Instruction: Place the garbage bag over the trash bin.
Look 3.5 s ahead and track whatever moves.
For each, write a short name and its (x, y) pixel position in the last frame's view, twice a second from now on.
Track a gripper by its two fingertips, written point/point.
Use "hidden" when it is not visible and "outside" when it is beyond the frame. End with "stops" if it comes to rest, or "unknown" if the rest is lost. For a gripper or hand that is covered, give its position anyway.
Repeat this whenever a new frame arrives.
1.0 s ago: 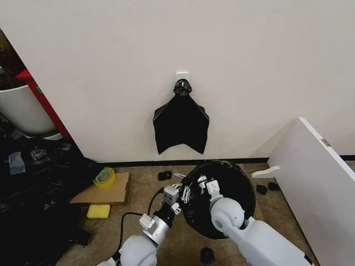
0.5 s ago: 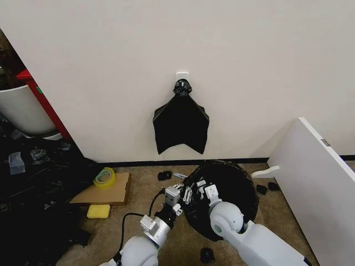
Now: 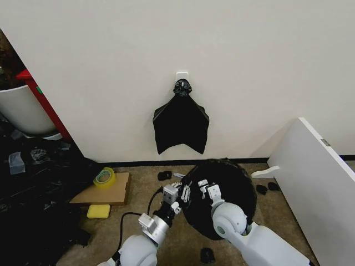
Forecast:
black garbage bag: (219, 199) (204, 191) (189, 183) (182, 180) (181, 182) stops
pale green trash bin: (217, 201) (203, 194) (189, 187) (182, 185) (181, 186) stops
robot's left gripper: (192, 176)/(193, 176) (184, 170)/(185, 170) (158, 173)/(159, 173) (157, 176)/(160, 174) (154, 178)/(164, 172) (139, 172)/(159, 170) (106, 181)/(132, 181) (96, 194)/(126, 192)
robot's right gripper: (201, 187)/(201, 187) (195, 180)/(189, 183) (208, 160)/(188, 171) (214, 162)/(191, 171) (213, 166)/(191, 174) (228, 164)/(205, 168) (256, 179)/(231, 181) (259, 183)/(231, 185)

